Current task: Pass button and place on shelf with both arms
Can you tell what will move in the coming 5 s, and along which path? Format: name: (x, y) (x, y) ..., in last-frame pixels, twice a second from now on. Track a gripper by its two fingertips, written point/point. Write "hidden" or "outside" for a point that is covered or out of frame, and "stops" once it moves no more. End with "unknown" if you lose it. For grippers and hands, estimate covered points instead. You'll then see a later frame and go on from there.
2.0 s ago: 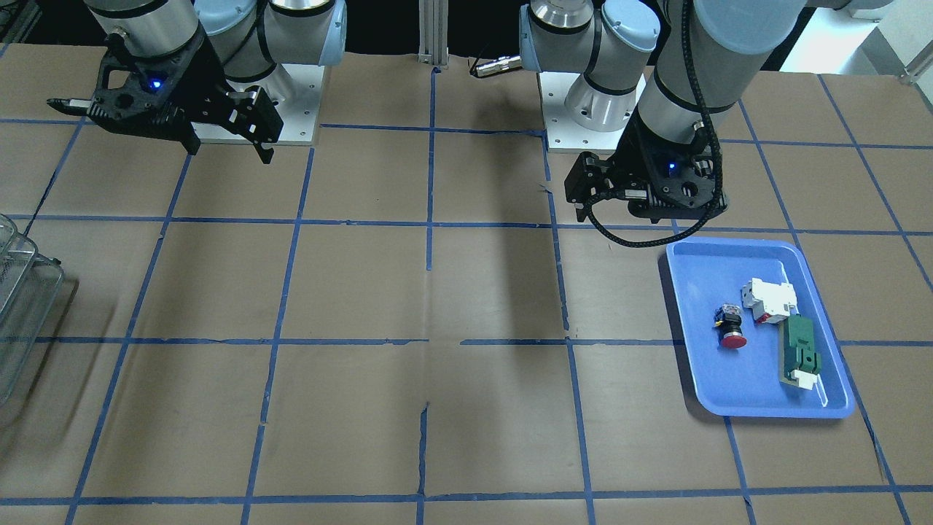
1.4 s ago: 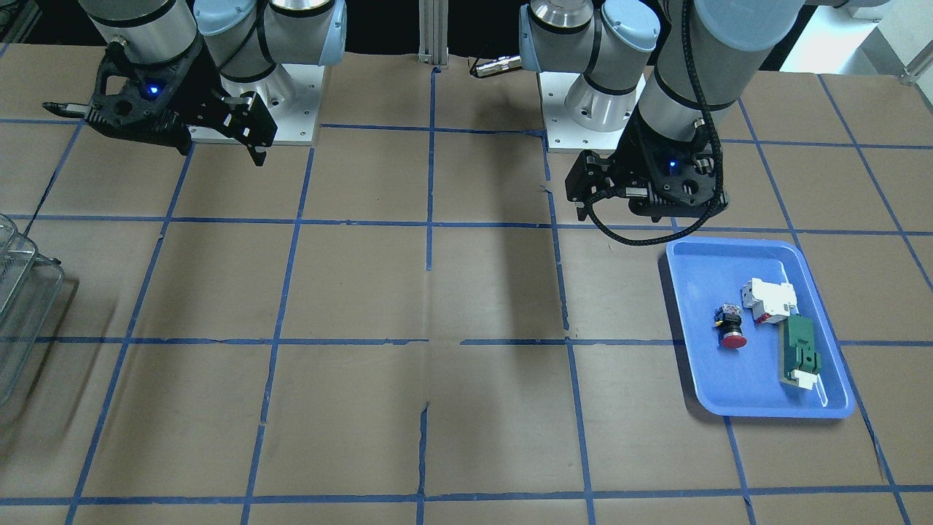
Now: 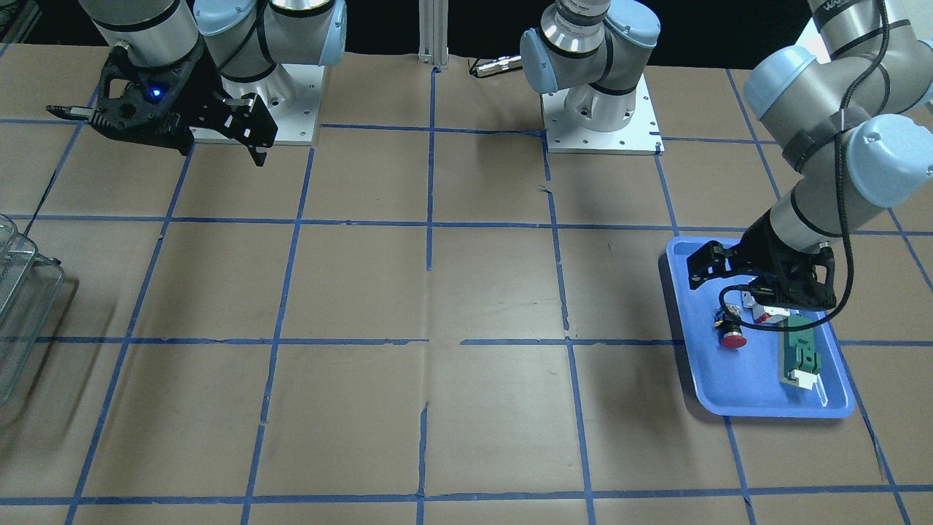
red push button: (730, 327) (730, 327) (730, 327) (730, 327) (730, 327) (723, 328) (654, 305) (572, 276) (499, 243) (431, 208) (401, 192)
robot's left gripper: (746, 290)/(692, 285) (765, 301)/(715, 291) (757, 319)/(710, 310) (750, 323)/(703, 314) (739, 322)/(707, 316) (732, 323)/(710, 316) (683, 332)/(662, 317) (602, 295)/(585, 273) (510, 256)/(501, 233) (441, 228)/(439, 204) (411, 211)/(413, 188)
robot's right gripper: (258, 160)/(190, 150) (258, 160)/(191, 150) (260, 160)/(192, 151) (260, 161)/(192, 151) (257, 166)/(188, 158) (256, 168)/(181, 183) (280, 163)/(212, 197) (278, 172)/(220, 219) (254, 179)/(209, 237) (258, 200)/(225, 262) (282, 194)/(257, 257)

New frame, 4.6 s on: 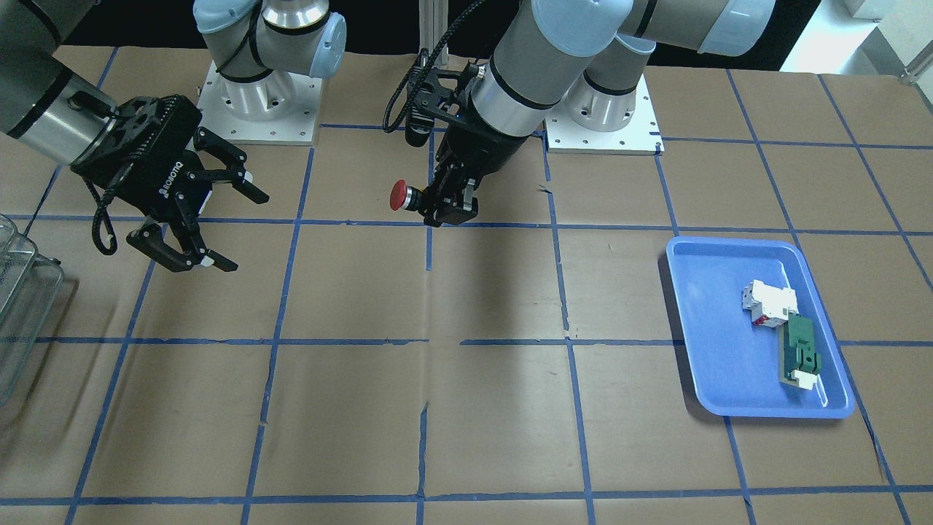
red push button: (413, 198) (397, 190) (380, 181) (364, 172) (361, 169) (359, 166) (359, 162) (359, 156) stops
robot's left gripper: (431, 222)/(431, 199) (407, 210)/(410, 187) (393, 203)/(397, 181) (380, 201)/(386, 180) (378, 199)/(382, 178) (377, 195)/(380, 174) (376, 191)/(379, 170) (377, 184)/(380, 163) stops
robot's right gripper: (263, 201)/(232, 264) (291, 186)/(268, 249) (321, 159)/(304, 222) (337, 141)/(324, 200) (353, 130)/(342, 187) (356, 129)/(345, 186) (366, 127)/(357, 183) (368, 130)/(360, 180) (371, 143)/(367, 170) stops

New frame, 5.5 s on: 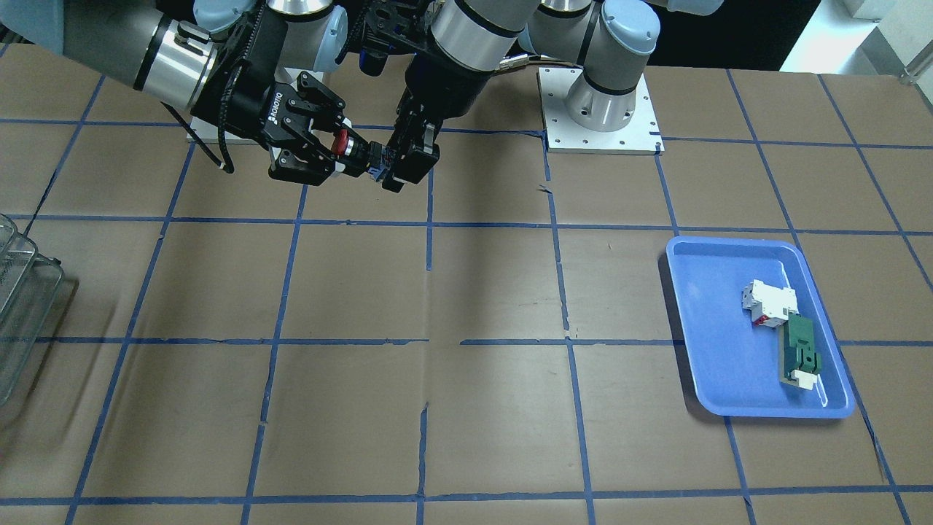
red push button: (360, 153) (244, 175) (129, 198) (13, 220) hidden hidden hidden hidden hidden hidden hidden
robot's left gripper: (390, 189)/(391, 157) (448, 213)/(433, 174) (578, 244)/(529, 203) (677, 237)/(610, 212) (711, 220)/(641, 210) (700, 200)/(634, 194) (702, 196)/(635, 192) (722, 204)/(654, 204) (721, 209)/(655, 214) (696, 214)/(630, 219) (693, 215)/(627, 220)
robot's right gripper: (367, 148)/(363, 170) (343, 160)/(338, 181) (221, 187)/(207, 208) (11, 201)/outside outside outside outside outside outside outside (57, 186)/outside

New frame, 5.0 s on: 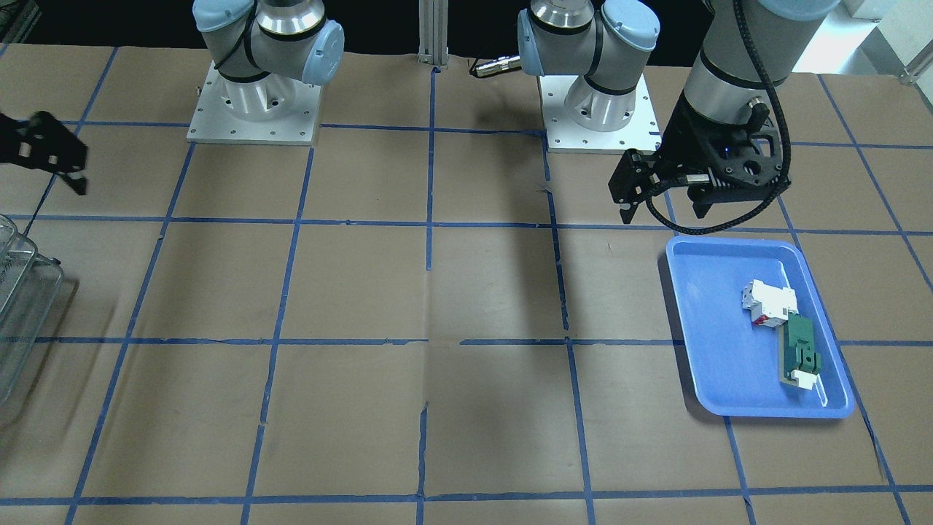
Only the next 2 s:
robot's right gripper: (80, 187)/outside (257, 184)/(182, 178) (269, 168)/(198, 159) (263, 162)/(192, 151) (254, 164)/(184, 152)

